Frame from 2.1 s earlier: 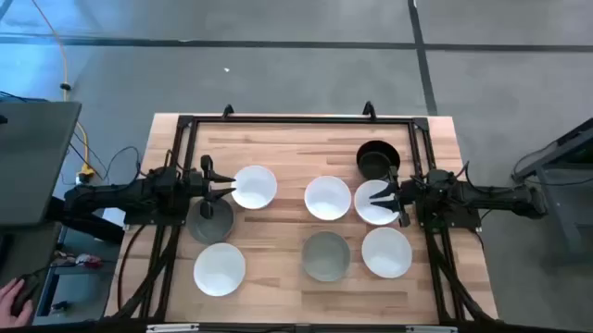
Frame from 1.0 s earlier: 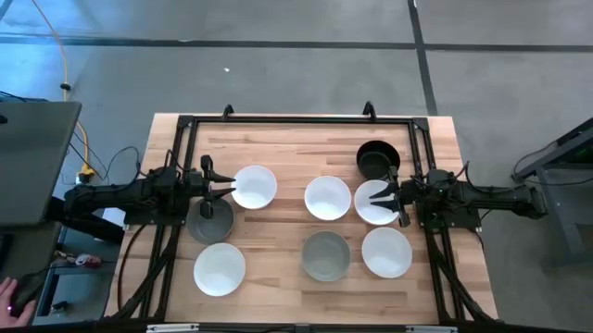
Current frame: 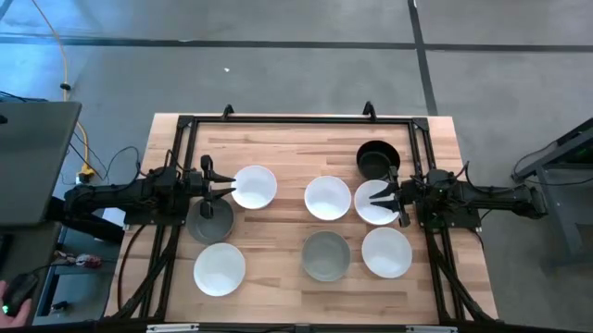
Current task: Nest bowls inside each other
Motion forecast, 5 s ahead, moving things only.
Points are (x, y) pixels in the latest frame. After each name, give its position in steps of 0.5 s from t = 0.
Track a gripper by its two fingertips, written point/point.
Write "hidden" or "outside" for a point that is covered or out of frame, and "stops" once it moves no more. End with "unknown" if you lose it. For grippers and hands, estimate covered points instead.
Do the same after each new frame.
robot's right gripper: (369, 202)/(369, 198) (369, 203)/(369, 199) (369, 202)/(369, 198) (369, 202)/(369, 198) (369, 202)/(369, 198) (369, 203)/(369, 199) (369, 202)/(369, 198) (369, 202)/(369, 198) (371, 199)/(370, 195) (387, 187)/(385, 183) (382, 192)/(380, 188)

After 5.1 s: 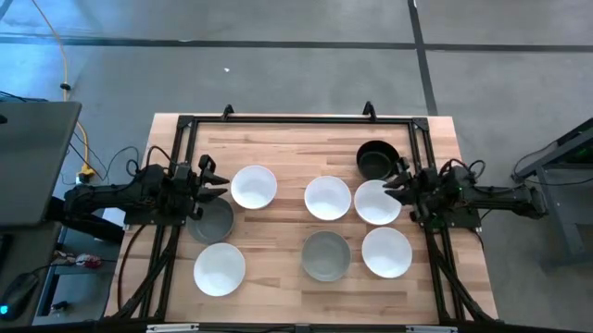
robot's right gripper: (384, 190)/(382, 185) (373, 173)/(374, 170) (403, 135)/(406, 134) (410, 141)/(414, 139) (403, 136)/(406, 135) (396, 139)/(399, 137) (391, 141)/(394, 140) (385, 141)/(387, 139) (390, 144)/(393, 142) (386, 145)/(389, 143) (385, 149)/(389, 147)

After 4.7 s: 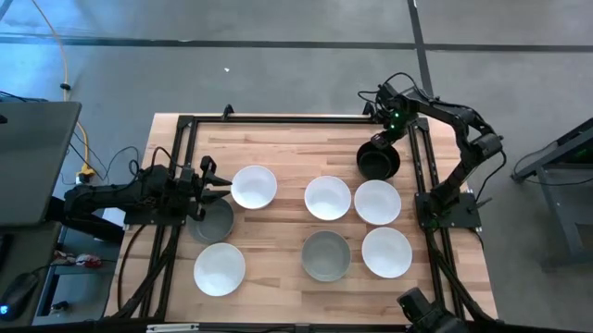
black bowl: (378, 161) (375, 159) (374, 158) (369, 155) (363, 155) (349, 165) (336, 179) (328, 189) (327, 191) stops
robot's right gripper: (386, 147)/(390, 144) (386, 149)/(388, 147) (387, 148)/(387, 148) (384, 143)/(384, 143) (376, 144)/(376, 144) (360, 149)/(360, 149) (345, 163)/(345, 163) (340, 175)/(340, 175) (337, 178)/(337, 178) (335, 180)/(336, 178) (340, 181)/(343, 177)

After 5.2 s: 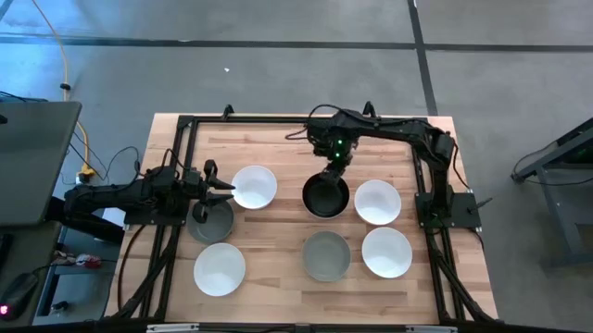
white bowl: (254, 187) (254, 187) (254, 187) (254, 187) (254, 187) (254, 185) (256, 183) (264, 177) (281, 172) (307, 175) (324, 184)
robot's left gripper: (235, 189)/(234, 196) (234, 170)/(236, 176) (232, 159)/(235, 164) (250, 158)/(253, 164) (260, 159)/(261, 166) (254, 159)/(255, 165) (255, 162)/(255, 163) (256, 157)/(256, 157) (271, 144)/(271, 144) (300, 150)/(300, 150) (321, 164)/(321, 164)
robot's right gripper: (335, 177)/(338, 173) (308, 155)/(308, 149) (308, 135)/(308, 128) (318, 141)/(317, 133) (323, 154)/(321, 147) (323, 158)/(321, 150) (323, 158)/(321, 150) (323, 158)/(321, 150) (323, 158)/(321, 150) (323, 157)/(321, 150) (327, 160)/(325, 153)

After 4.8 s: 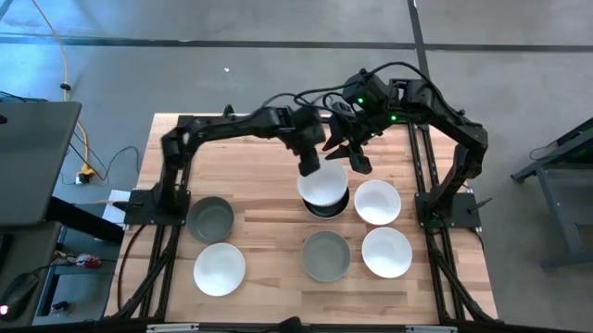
white bowl: (322, 182) (325, 188) (323, 192) stops
robot's left gripper: (318, 159)/(318, 159) (321, 167)/(321, 167) (319, 171)/(319, 171) (315, 172)/(315, 172) (314, 172)/(314, 172) (314, 176)/(314, 176) (315, 173)/(315, 173) (318, 173)/(318, 173) (319, 171)/(319, 175) (288, 158)/(288, 167) (254, 185)/(254, 193)
robot's right gripper: (326, 159)/(324, 152) (327, 160)/(325, 153) (327, 160)/(325, 153) (327, 162)/(325, 155) (327, 165)/(325, 158) (327, 165)/(325, 158) (327, 165)/(325, 158) (327, 165)/(325, 158) (327, 165)/(325, 158) (331, 167)/(329, 159) (336, 169)/(334, 162)

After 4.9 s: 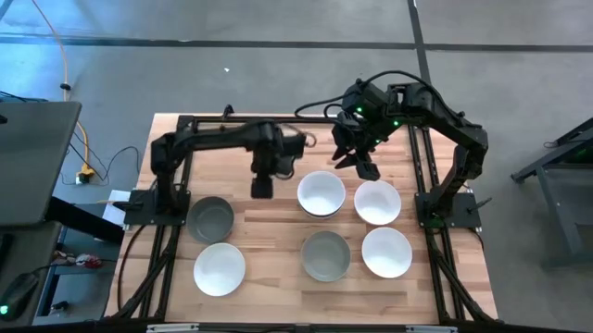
dark gray bowl: (210, 220) (210, 220) (210, 220) (210, 220) (217, 218) (236, 202) (266, 180) (296, 175) (313, 179) (317, 182) (321, 186)
robot's left gripper: (262, 179)/(262, 187) (236, 190)/(235, 199) (220, 192)/(220, 200) (219, 195)/(219, 204) (220, 197)/(220, 197) (231, 181)/(231, 181) (254, 154)/(254, 154) (294, 153)/(294, 153) (311, 158)/(311, 158) (313, 162)/(313, 162) (318, 161)/(318, 161)
robot's right gripper: (336, 168)/(333, 161) (335, 168)/(332, 161) (329, 165)/(326, 158) (328, 165)/(325, 158) (328, 165)/(325, 158) (327, 165)/(325, 157) (328, 165)/(325, 158) (333, 168)/(330, 161) (344, 173)/(340, 166) (355, 173)/(350, 165) (387, 173)/(380, 165)

